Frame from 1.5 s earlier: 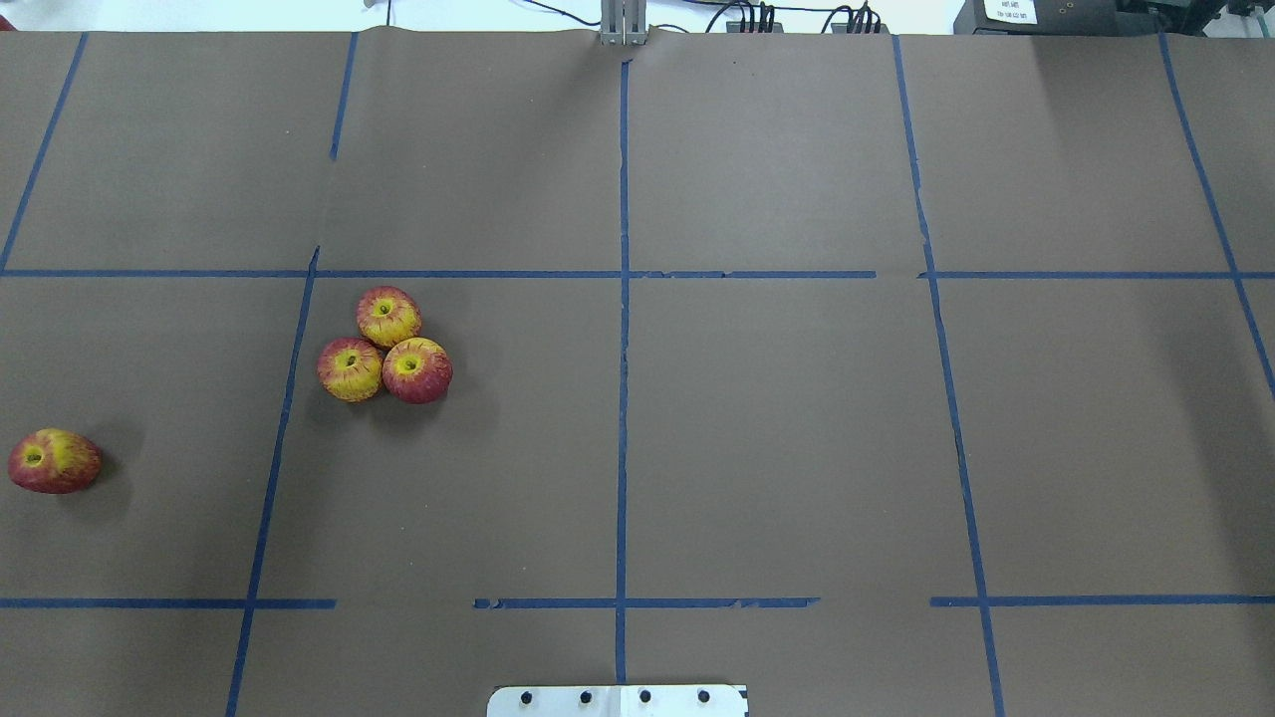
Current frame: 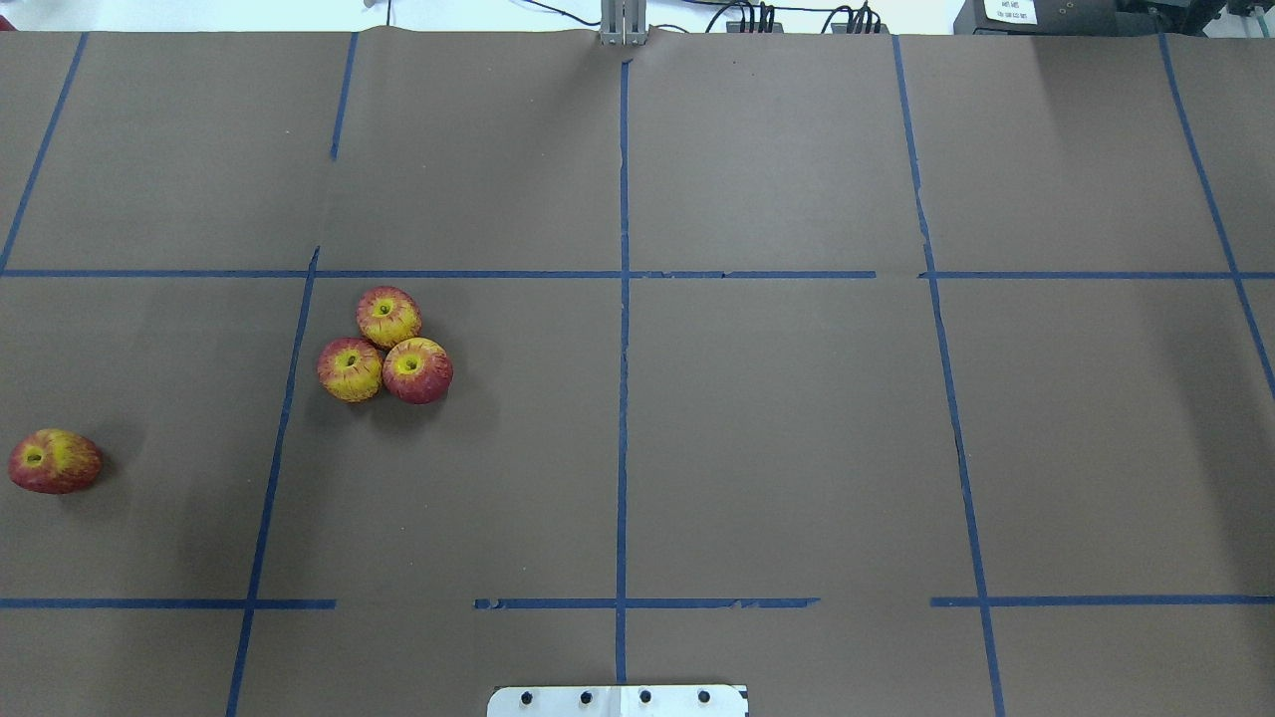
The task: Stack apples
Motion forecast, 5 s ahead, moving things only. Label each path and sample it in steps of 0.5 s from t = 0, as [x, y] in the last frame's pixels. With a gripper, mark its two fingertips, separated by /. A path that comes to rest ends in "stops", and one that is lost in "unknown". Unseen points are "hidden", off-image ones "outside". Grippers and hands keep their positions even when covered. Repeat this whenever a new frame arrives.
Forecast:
red and yellow apple: [54, 460] [54, 460] [54, 460] [54, 460] [54, 460] [121, 431] [195, 399] [263, 370] [308, 358] [352, 346] [366, 343]
robot's left gripper: outside/[2, 391] outside/[50, 450] outside/[65, 464] [7, 456]/[74, 460] [22, 454]/[89, 458] [41, 456]/[92, 459] [132, 404]/[183, 396] [259, 367]/[311, 353] [330, 340]/[385, 327] [341, 348]/[396, 336] [343, 348]/[397, 337]

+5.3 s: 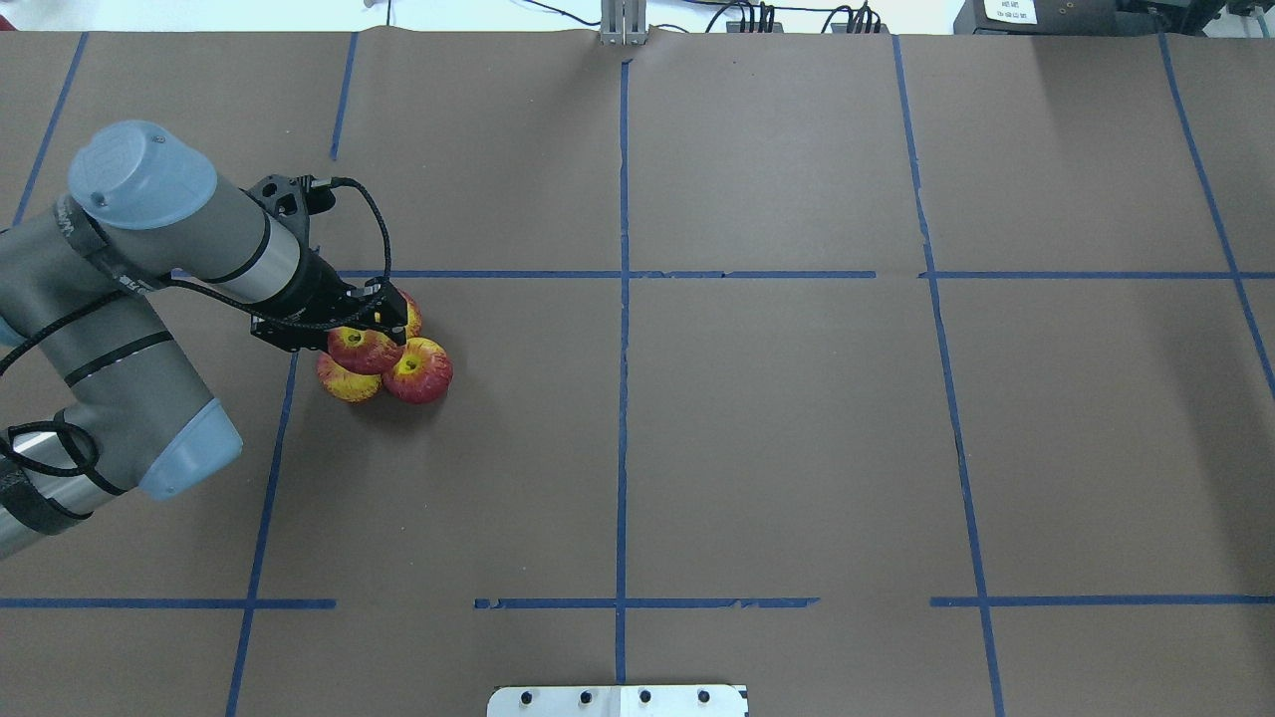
robot's left gripper: [342, 348]/[397, 337] [340, 348]/[397, 336] [325, 340]/[397, 325] [273, 327]/[351, 309] [46, 295]/[133, 295] outside outside outside outside outside outside

